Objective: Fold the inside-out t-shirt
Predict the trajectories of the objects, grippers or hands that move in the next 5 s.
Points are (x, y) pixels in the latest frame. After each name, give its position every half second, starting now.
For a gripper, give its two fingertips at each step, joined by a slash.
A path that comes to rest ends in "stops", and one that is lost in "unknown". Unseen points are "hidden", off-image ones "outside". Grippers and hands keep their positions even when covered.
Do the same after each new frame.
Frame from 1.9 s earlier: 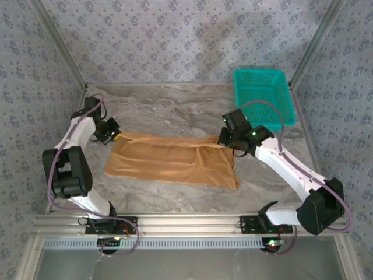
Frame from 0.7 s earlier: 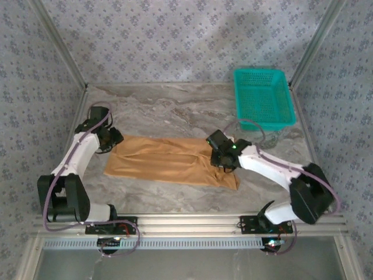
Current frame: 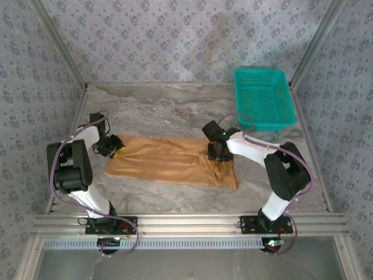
robot's left gripper: (118, 154)/(122, 149) (118, 152)/(122, 148) (118, 152)/(121, 148) (117, 150)/(121, 147) (117, 149)/(120, 146) (118, 146)/(121, 143) (128, 146)/(131, 143) (117, 153)/(120, 149) (107, 149)/(111, 144) (109, 149)/(113, 145) (112, 141)/(112, 141)
robot's right gripper: (214, 156)/(222, 157) (209, 159)/(216, 159) (213, 160)/(216, 160) (216, 158)/(216, 158) (205, 164)/(205, 164) (188, 177)/(202, 173) (208, 149)/(220, 153) (213, 149)/(226, 152) (206, 137)/(221, 138) (205, 138)/(219, 139) (207, 143)/(219, 144)

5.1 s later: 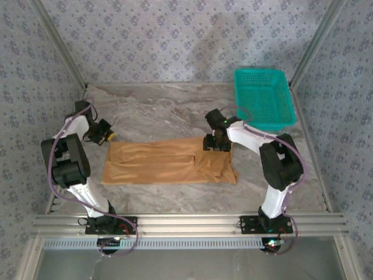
robot's left gripper: (112, 136)/(112, 136) (110, 145)/(113, 140) (110, 153)/(115, 147) (111, 150)/(112, 149) (108, 150)/(112, 144) (110, 145)/(112, 141) (108, 139)/(109, 137) (114, 148)/(119, 142) (117, 157)/(121, 152) (113, 154)/(117, 149) (115, 143)/(121, 137)
robot's right gripper: (208, 148)/(220, 149) (209, 153)/(221, 153) (208, 152)/(221, 153) (209, 152)/(221, 153) (208, 152)/(221, 153) (209, 152)/(221, 153) (216, 152)/(227, 153) (214, 174)/(226, 175) (221, 174)/(221, 174) (228, 182)/(228, 182) (217, 164)/(227, 167)

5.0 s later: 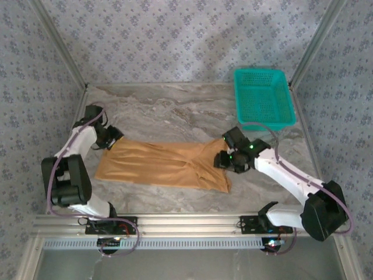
orange t-shirt: (165, 164) (166, 164) (167, 160) (167, 160) (168, 160) (181, 160) (181, 160) (173, 159) (166, 159) (163, 159) (161, 159)
robot's left gripper: (115, 144)/(121, 138) (121, 150)/(126, 144) (115, 153)/(120, 147) (120, 140)/(126, 134) (120, 144)/(126, 138) (128, 149)/(134, 143) (132, 145)/(137, 139) (117, 138)/(121, 131) (114, 143)/(117, 136) (114, 148)/(117, 141) (115, 149)/(117, 142)
robot's right gripper: (217, 165)/(227, 168) (214, 144)/(223, 148) (213, 134)/(225, 139) (216, 152)/(232, 154) (218, 161)/(227, 161) (228, 161)/(228, 161) (240, 155)/(240, 155) (217, 143)/(217, 143) (180, 142)/(180, 142) (161, 146)/(161, 146) (145, 153)/(152, 151)

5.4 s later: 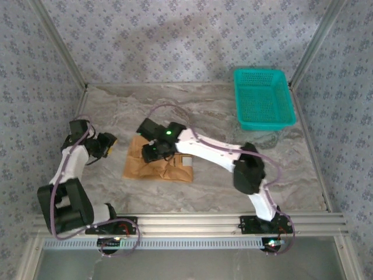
robot's left gripper: (112, 148)/(115, 141) (159, 151)/(164, 148) (166, 161)/(170, 158) (130, 166)/(136, 160) (153, 152)/(161, 150) (135, 144)/(135, 144) (124, 142)/(133, 136) (136, 168)/(143, 163) (134, 173)/(134, 173) (126, 183)/(130, 179) (148, 165)/(152, 162)
robot's right gripper: (149, 157)/(158, 154) (189, 152)/(189, 152) (190, 154)/(190, 154) (189, 153)/(189, 153) (188, 153)/(188, 153) (188, 153)/(188, 153) (187, 153)/(187, 153) (187, 152)/(187, 152) (190, 151)/(190, 151) (190, 150)/(190, 150) (186, 143)/(189, 144)

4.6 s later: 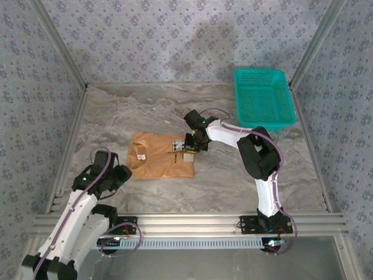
orange t-shirt: (160, 156) (160, 156) (163, 156) (175, 161) (175, 161) (179, 157) (180, 158) (180, 158) (180, 156) (180, 156) (181, 151)
robot's left gripper: (123, 179)/(128, 174) (151, 164)/(155, 161) (137, 163)/(141, 160) (156, 131)/(160, 129) (150, 148)/(156, 145) (154, 146)/(160, 143) (149, 134)/(155, 130) (146, 140)/(152, 136) (147, 137)/(154, 133) (156, 138)/(162, 135) (164, 135)/(164, 135)
robot's right gripper: (191, 150)/(191, 150) (184, 142)/(186, 142) (191, 148)/(192, 148) (196, 171)/(201, 172) (182, 138)/(186, 138) (194, 141)/(200, 142) (203, 136)/(217, 138) (197, 139)/(206, 139) (197, 137)/(198, 137) stops

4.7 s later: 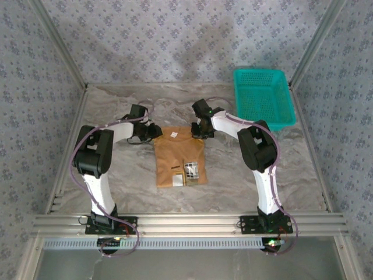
orange t-shirt: (180, 156) (181, 147) (183, 138) (182, 126) (179, 120) (178, 133) (177, 137) (176, 137) (176, 138) (176, 139) (176, 141)
robot's left gripper: (158, 137)/(162, 135) (167, 134)/(167, 134) (163, 118)/(163, 118) (161, 86)/(161, 86) (161, 132)/(161, 132) (158, 128)/(158, 128) (155, 129)/(155, 129) (144, 125)/(152, 122) (162, 144)/(167, 140) (142, 141)/(149, 138) (175, 138)/(181, 134)
robot's right gripper: (197, 137)/(198, 137) (198, 136)/(198, 136) (202, 122)/(202, 122) (200, 90)/(200, 90) (195, 134)/(195, 134) (197, 132)/(198, 132) (195, 127)/(195, 127) (194, 118)/(203, 120) (187, 133)/(189, 134) (182, 140)/(188, 143) (218, 124)/(225, 130)

